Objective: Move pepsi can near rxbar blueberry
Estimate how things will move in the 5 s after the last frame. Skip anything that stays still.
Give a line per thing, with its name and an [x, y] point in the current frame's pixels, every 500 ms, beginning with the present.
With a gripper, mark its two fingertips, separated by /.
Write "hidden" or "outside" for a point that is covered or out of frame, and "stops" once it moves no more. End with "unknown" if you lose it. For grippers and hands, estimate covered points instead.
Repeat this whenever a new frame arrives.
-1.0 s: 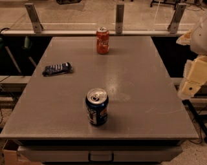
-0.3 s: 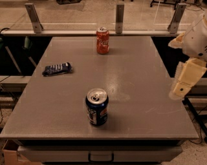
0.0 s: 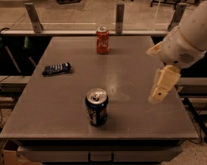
blue Pepsi can: [97, 107] [97, 107] [97, 107] [96, 106] [95, 104] [102, 89] [112, 68] [101, 70] [93, 66] [88, 63] [81, 60]
robot gripper: [152, 101]/[147, 53] [135, 110]/[128, 64] [122, 121]/[113, 73] [107, 118]/[104, 82] [93, 116]/[94, 91] [98, 99]/[102, 75] [107, 78]/[113, 54] [96, 79]/[102, 56] [88, 74]/[93, 54] [84, 70]/[89, 52] [77, 67]/[82, 50]

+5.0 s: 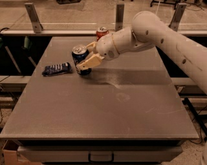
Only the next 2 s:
robot gripper: [77, 67]/[82, 50] [74, 66]/[79, 49] [77, 67]/[82, 45] [82, 68]/[88, 39] [88, 69]/[93, 33]

